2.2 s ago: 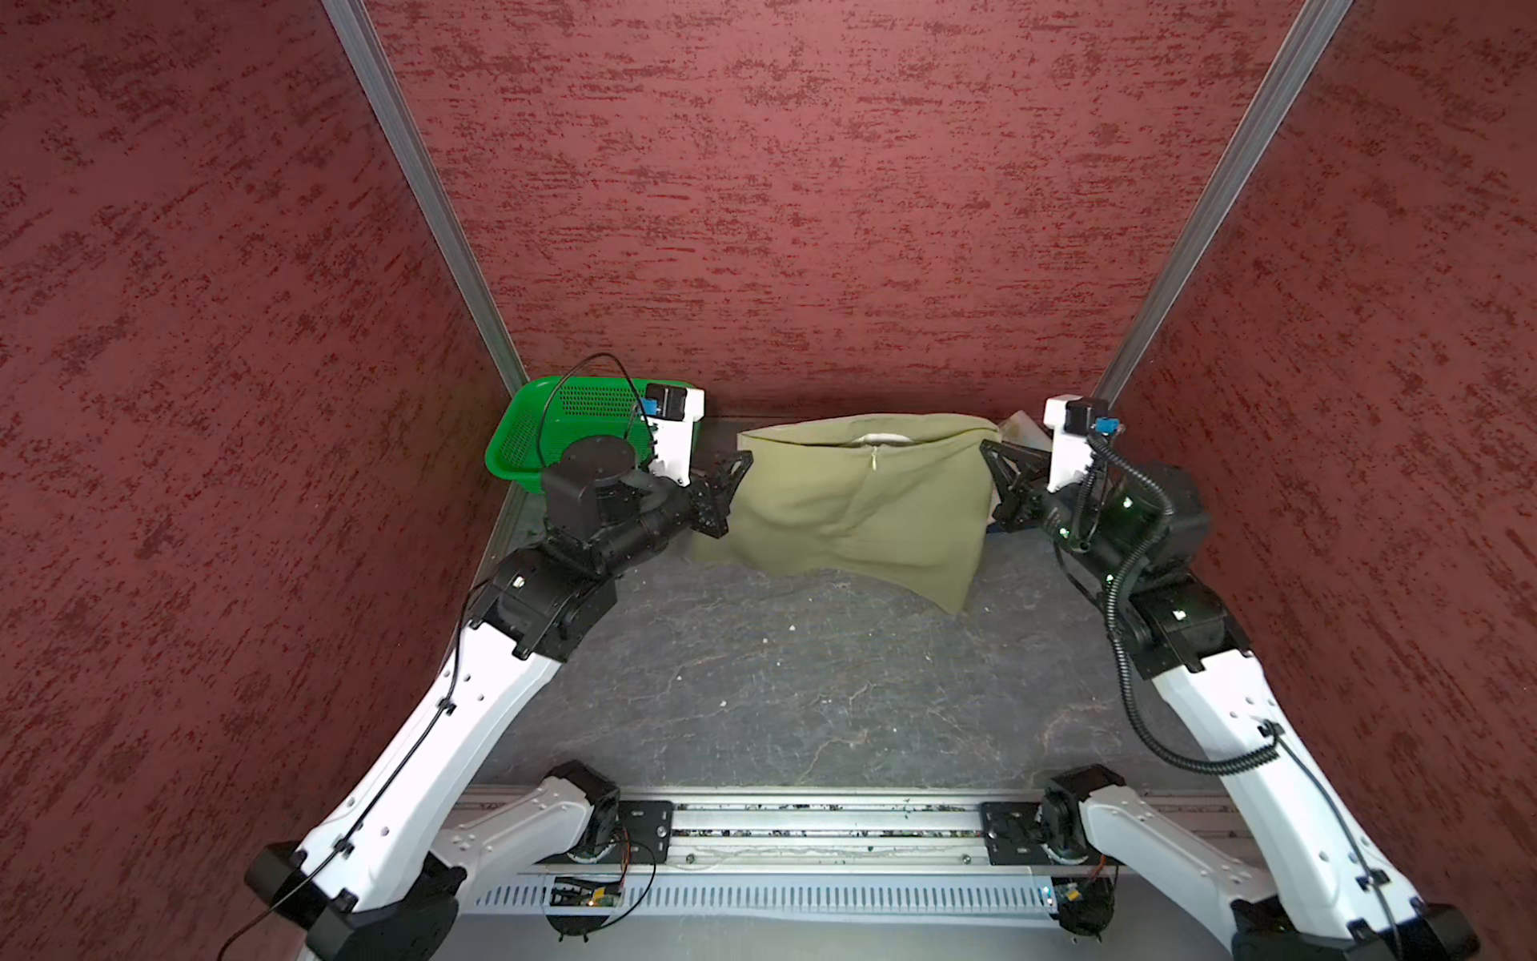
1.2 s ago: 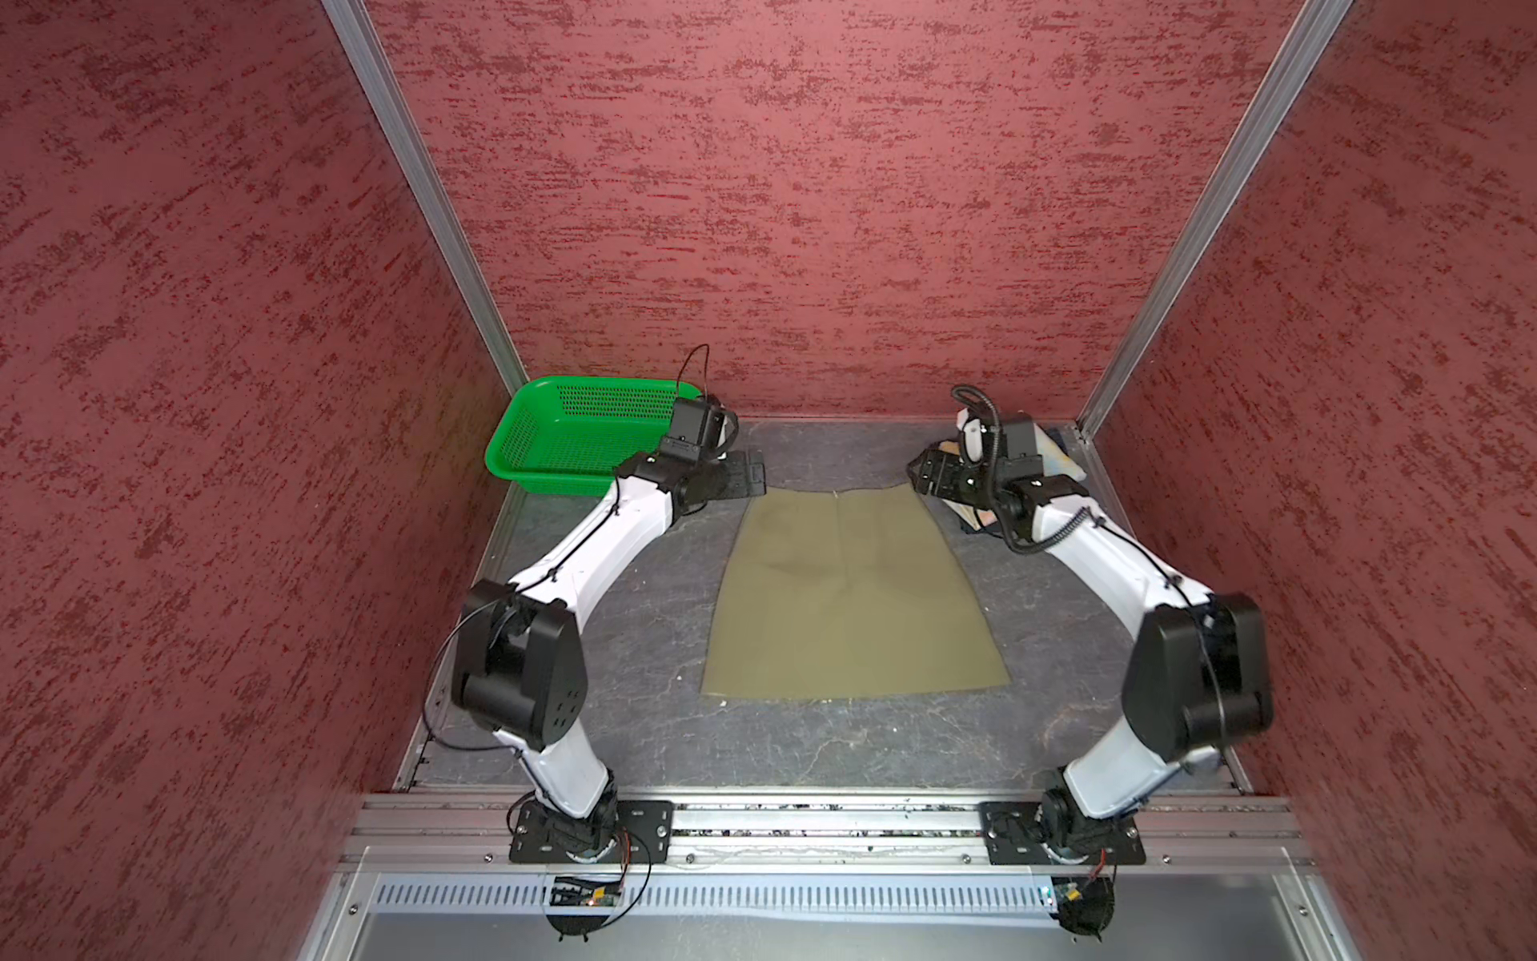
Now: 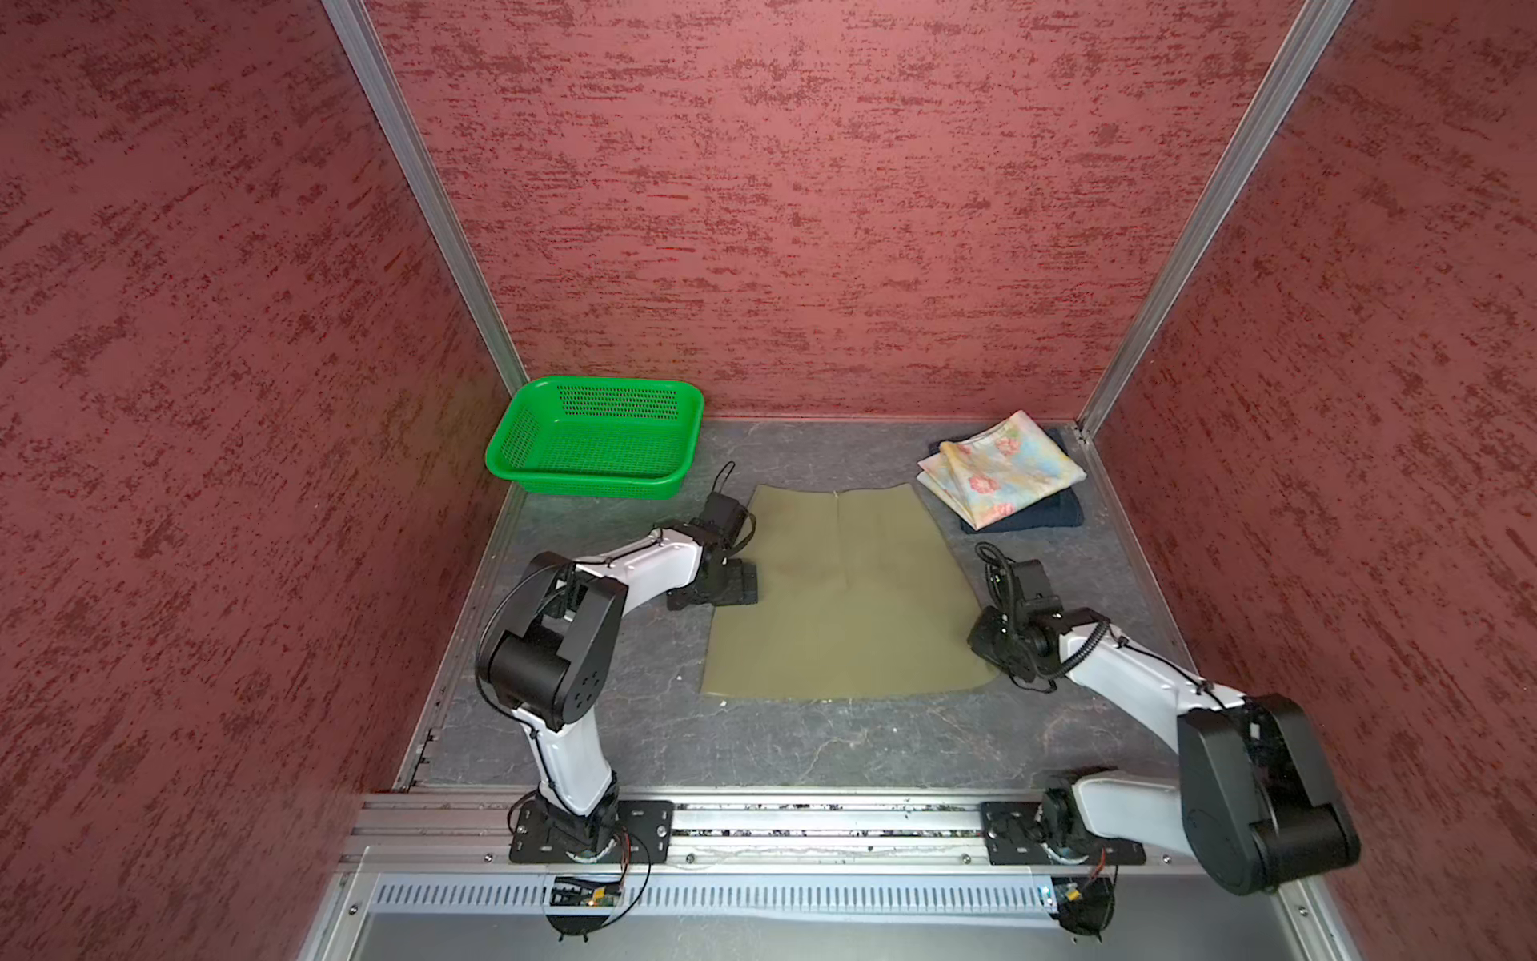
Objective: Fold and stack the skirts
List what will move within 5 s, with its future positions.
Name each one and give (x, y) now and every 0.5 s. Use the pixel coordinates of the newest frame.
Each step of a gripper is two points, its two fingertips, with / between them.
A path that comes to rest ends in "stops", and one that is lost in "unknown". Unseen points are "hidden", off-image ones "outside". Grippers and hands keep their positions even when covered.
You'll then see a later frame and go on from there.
olive green skirt: (850, 601) (845, 593) (804, 596) (780, 610) (776, 610) (783, 613) (778, 610) (776, 615) (814, 622) (867, 610) (867, 610)
robot's left gripper: (693, 599)/(747, 596) (691, 609)/(745, 600) (710, 610)/(760, 595) (713, 607)/(758, 589) (740, 607)/(769, 595) (714, 620)/(754, 593) (690, 632)/(725, 604) (696, 631)/(730, 603) (769, 651)/(799, 635) (746, 651)/(791, 630) (681, 614)/(714, 580)
robot's right gripper: (975, 644)/(987, 651) (969, 595)/(971, 596) (853, 570)/(855, 570) (765, 613)/(766, 613) (784, 567)/(786, 566) (805, 544)/(807, 544) (738, 601)/(740, 600) (784, 553)/(825, 555) (867, 513)/(905, 529) (896, 508)/(942, 522) (792, 550)/(824, 545)

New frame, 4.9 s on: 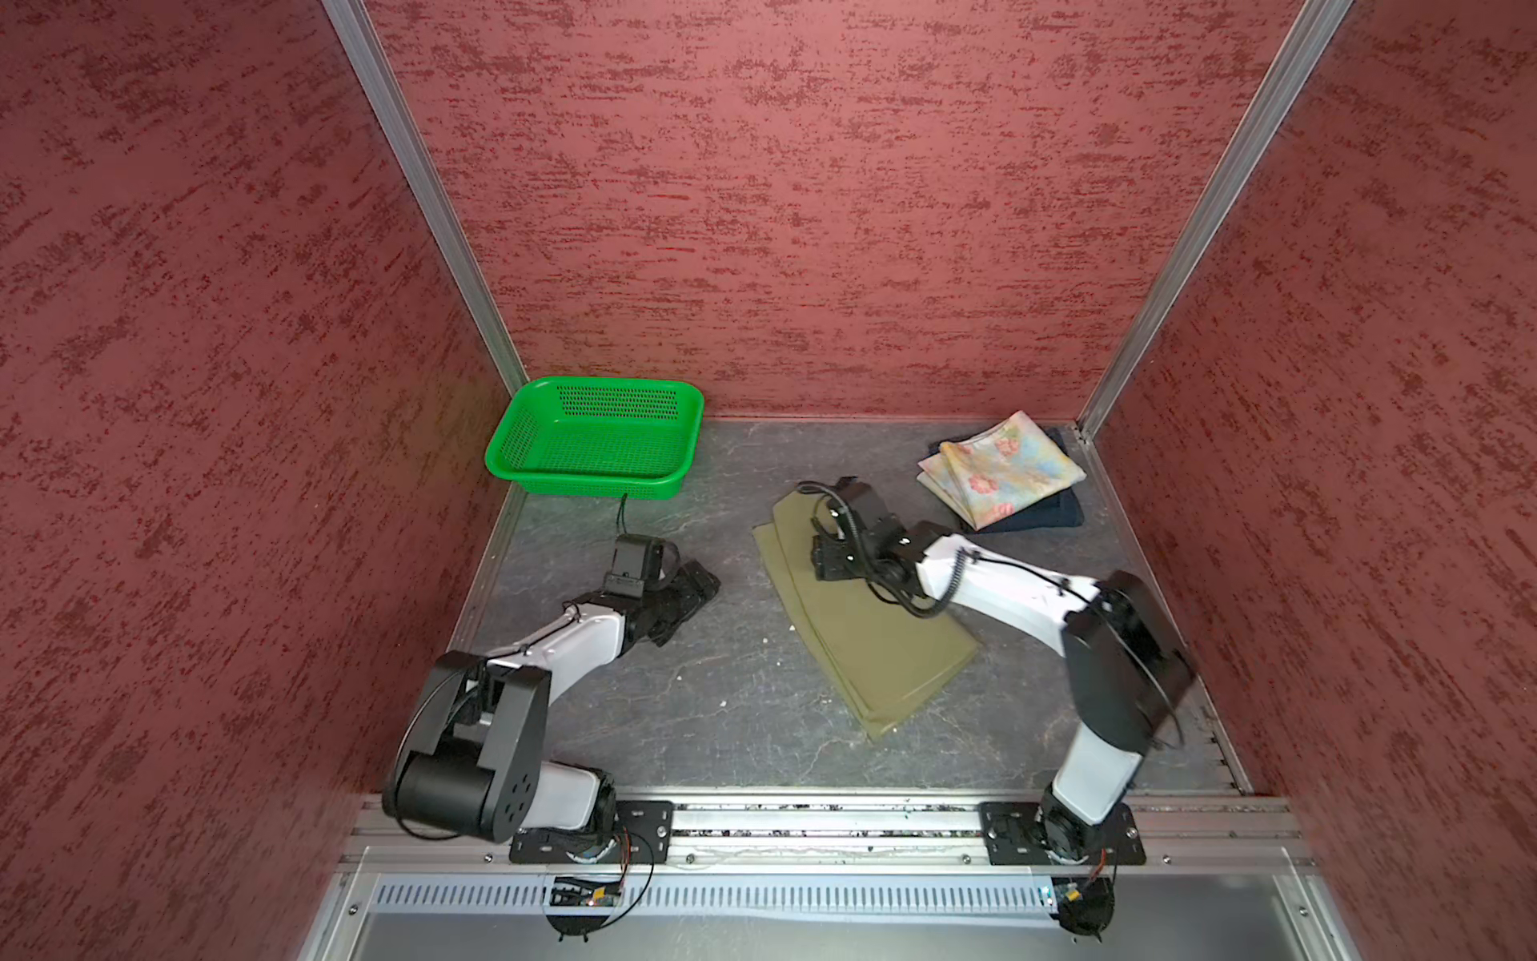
olive green skirt: (867, 610) (867, 610) (862, 608) (865, 610) (862, 613) (857, 617) (853, 614) (851, 609) (841, 598) (819, 584) (814, 581)
robot's left gripper: (683, 615)/(718, 582) (679, 613)/(709, 577) (686, 604)/(715, 567) (682, 607)/(712, 568) (672, 604)/(702, 563) (674, 598)/(707, 559) (741, 531)/(791, 522) (754, 544)/(802, 541) (713, 618)/(763, 601) stops
robot's right gripper: (814, 554)/(851, 551) (775, 534)/(798, 528) (776, 523)/(777, 523) (783, 511)/(784, 511) (771, 528)/(771, 528) (785, 550)/(823, 551) (873, 596)/(913, 612) (887, 609)/(926, 625) (825, 539)/(871, 543) (901, 592)/(940, 605) (907, 618)/(926, 624)

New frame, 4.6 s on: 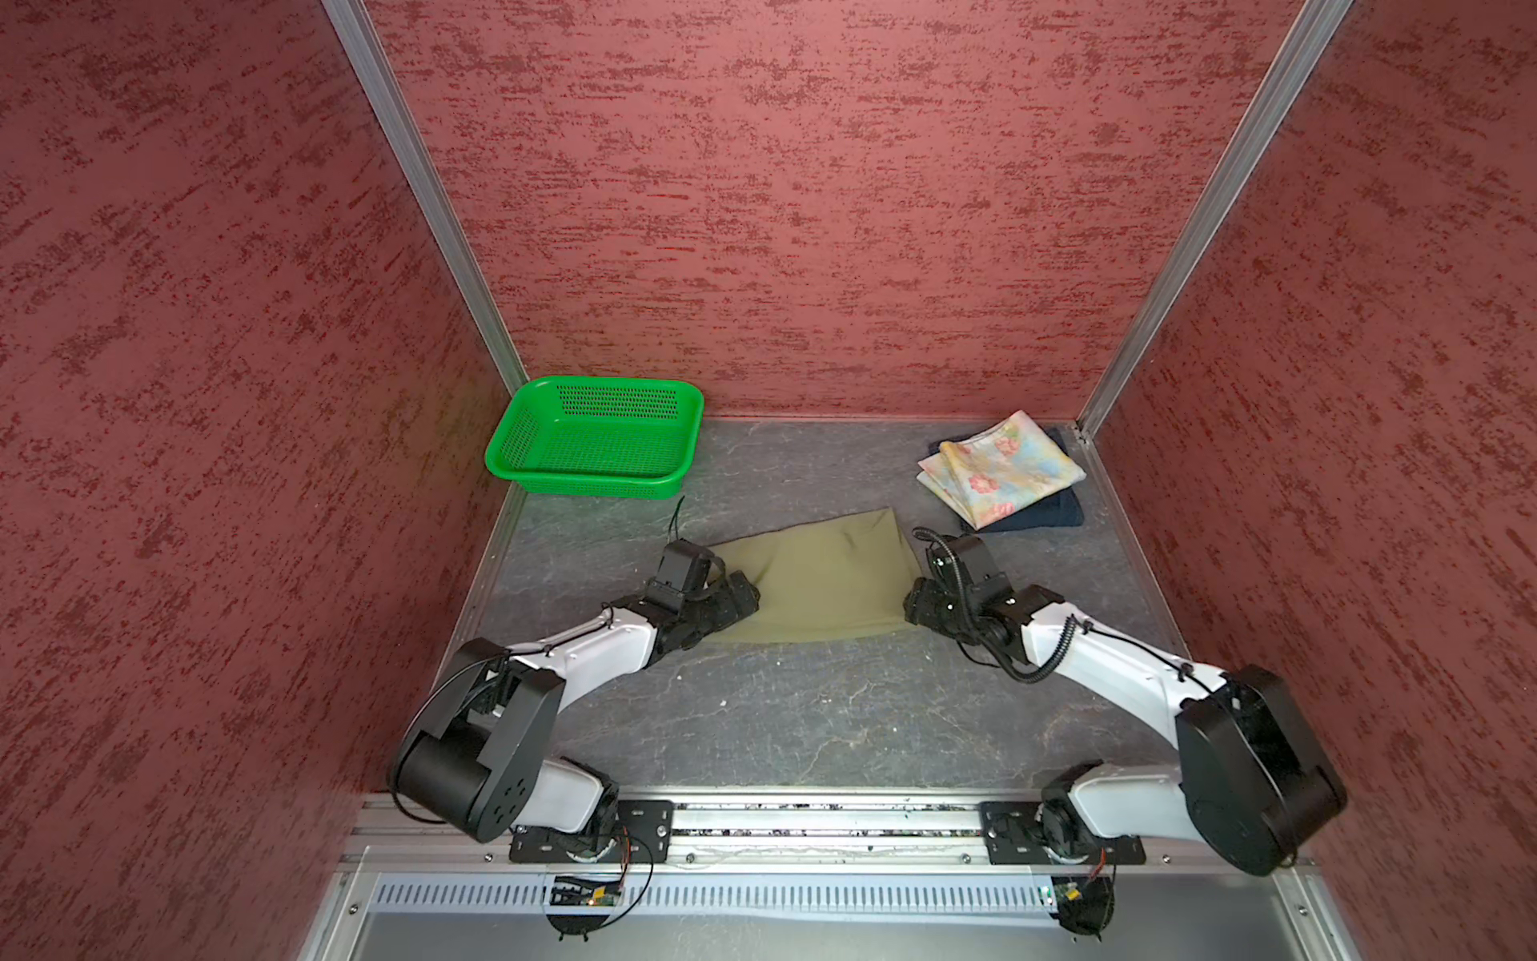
olive green skirt: (814, 581) (814, 581) (818, 580) (821, 579) (821, 579) (814, 574) (801, 568) (785, 575) (768, 581) stops
robot's left gripper: (712, 621)/(758, 596) (714, 621)/(759, 596) (711, 623)/(756, 598) (712, 623)/(757, 598) (711, 623)/(757, 598) (709, 623)/(753, 597) (715, 610)/(757, 585) (718, 606)/(758, 581) (713, 617)/(748, 594) (674, 605)/(705, 583) (694, 625)/(705, 616)
robot's right gripper: (905, 603)/(940, 616) (911, 617)/(922, 620) (933, 597)/(935, 598) (924, 602)/(966, 622) (919, 591)/(941, 622) (925, 592)/(926, 594) (901, 537)/(903, 538) (805, 524)/(807, 525) (773, 537)/(775, 537) (787, 535)/(789, 535) (776, 541)/(778, 541)

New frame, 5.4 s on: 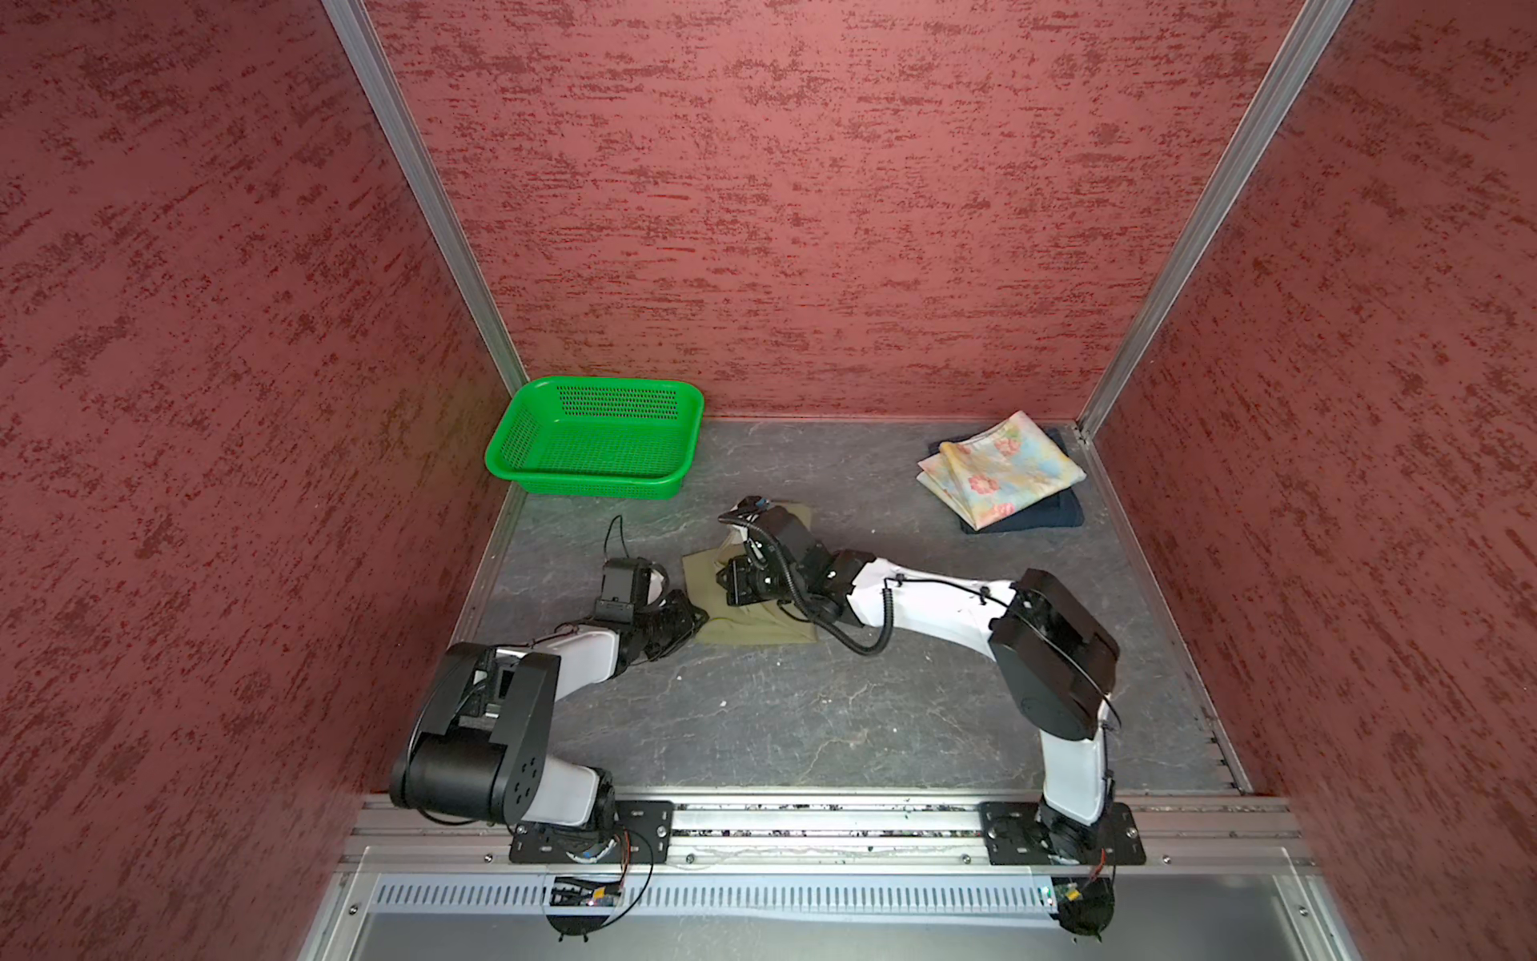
robot's right gripper: (717, 578)/(719, 578) (698, 583)/(724, 578) (747, 527)/(781, 528) (733, 574)/(774, 561) (731, 596)/(769, 573) (735, 598)/(762, 578) (749, 589)/(750, 588) (737, 600)/(738, 599) (719, 638)/(720, 637) (725, 636)/(729, 633) (728, 643)/(732, 640)

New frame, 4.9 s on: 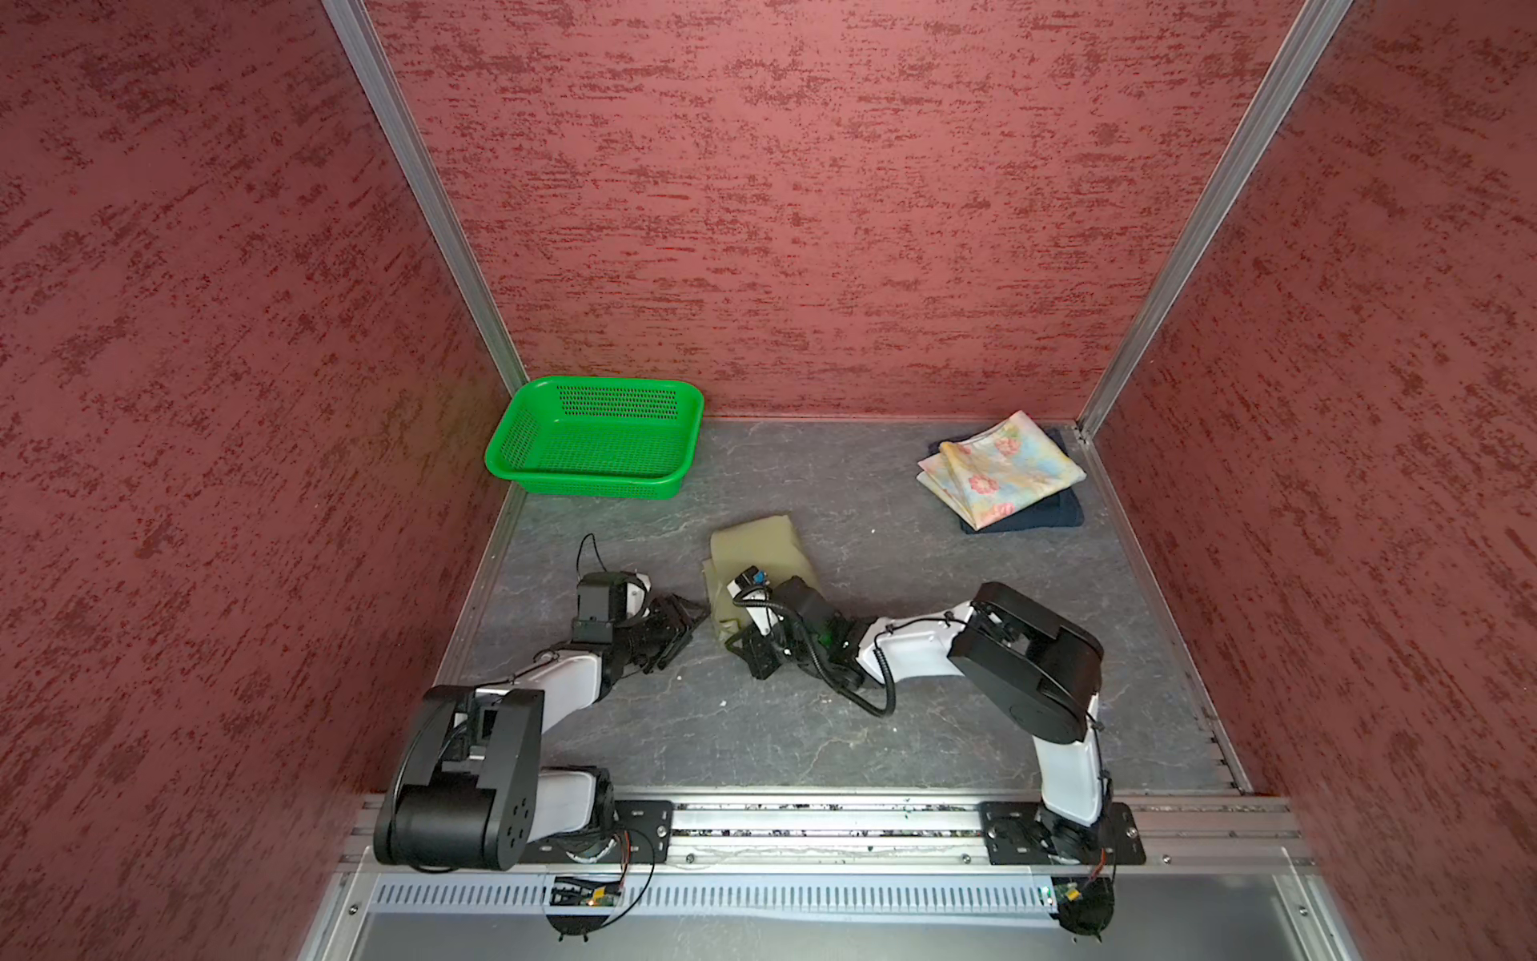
olive green skirt: (766, 584) (768, 586) (768, 586) (768, 586) (771, 589) (771, 589) (771, 589) (771, 589) (771, 589) (772, 585) (795, 555)
robot's left gripper: (691, 634)/(708, 611) (699, 595)/(709, 581) (728, 579)/(734, 572) (730, 591)/(735, 586) (731, 590)/(735, 585) (730, 590)/(735, 586) (730, 591)/(734, 587) (716, 589)/(735, 572) (725, 556)/(754, 543) (713, 572)/(726, 566) (725, 563)/(726, 562)
robot's right gripper: (728, 643)/(732, 640) (729, 646)/(734, 643) (729, 646)/(734, 643) (727, 647)/(737, 640) (768, 571)/(798, 562) (747, 535)/(772, 537) (775, 526)/(804, 531) (805, 515)/(841, 521) (805, 547)/(842, 555) (790, 542)/(824, 547) (785, 544)/(803, 547)

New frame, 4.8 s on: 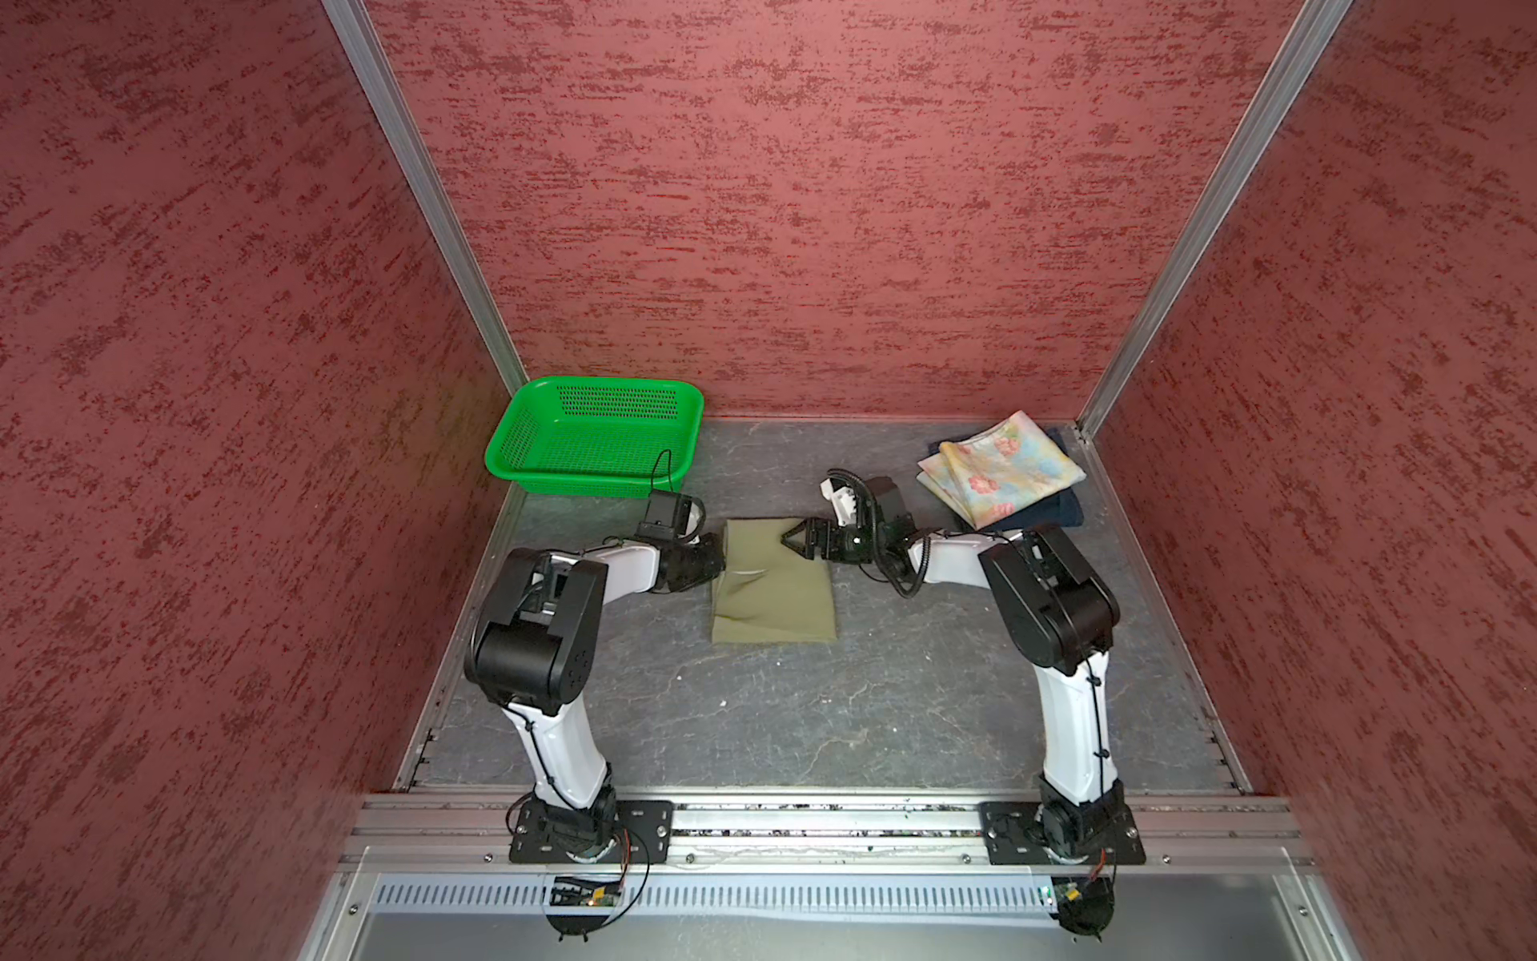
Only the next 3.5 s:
olive green skirt: (773, 581) (819, 525) (865, 469) (911, 453) (957, 463) (1003, 473) stops
robot's left gripper: (722, 566)/(722, 566) (732, 561)/(733, 561) (728, 518)/(758, 494) (737, 538)/(763, 513) (740, 539)/(766, 514) (685, 493)/(727, 469) (566, 534)/(629, 514) (577, 559)/(635, 547)
robot's right gripper: (784, 542)/(814, 547) (795, 550)/(796, 551) (863, 455)/(865, 456) (955, 382)/(958, 383) (1052, 452)/(1056, 457) (1086, 442)/(1129, 482) (1063, 500)/(1118, 532) (1020, 547)/(1077, 564)

